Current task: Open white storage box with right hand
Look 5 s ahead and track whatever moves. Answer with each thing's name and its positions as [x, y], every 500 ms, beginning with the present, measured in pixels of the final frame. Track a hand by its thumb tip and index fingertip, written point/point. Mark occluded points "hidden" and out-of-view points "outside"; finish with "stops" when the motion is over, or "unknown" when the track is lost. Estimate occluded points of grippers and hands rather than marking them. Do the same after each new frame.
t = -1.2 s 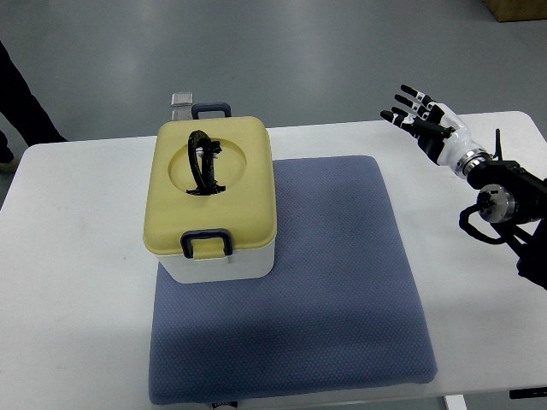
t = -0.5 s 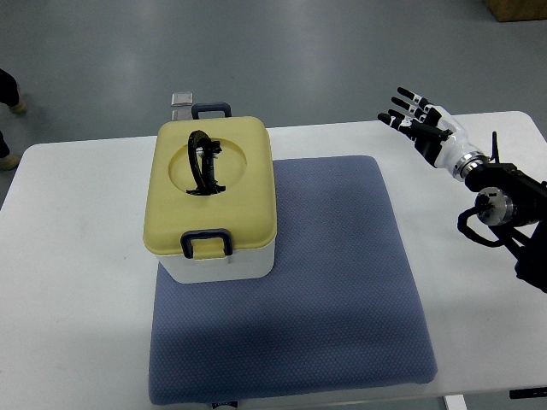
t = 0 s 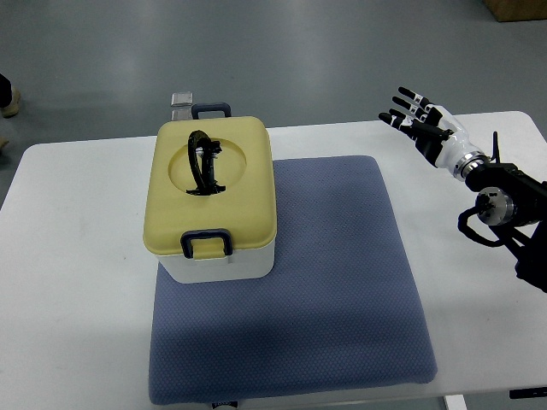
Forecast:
right robot hand: [401, 128]/[379, 115] [403, 125]/[382, 113] [399, 104]/[382, 94] [382, 82]/[364, 66] [328, 59]/[299, 11] [281, 85]/[226, 17] [252, 115]/[181, 63] [229, 137]/[153, 95] [215, 151]/[143, 120] [212, 155]/[153, 141] [215, 159]/[165, 151]

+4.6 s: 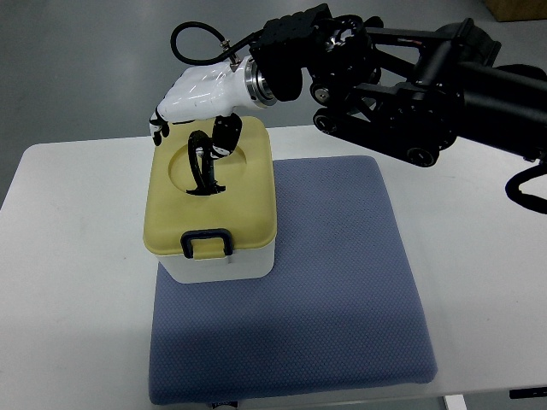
yellow box lid with black handle: [210, 184] [210, 184] [206, 188] [191, 185] [233, 139] [315, 91] [385, 127] [384, 171] [357, 192] [358, 199] [358, 200]
right robot hand: [213, 155]/[157, 143] [215, 160]/[166, 153] [209, 158]/[181, 155] [198, 147]/[181, 144] [251, 98]/[235, 94] [343, 52]/[329, 46] [409, 100]/[399, 94] [405, 148]/[396, 144] [377, 171]/[367, 166] [384, 178]/[358, 153] [380, 102]/[374, 81]

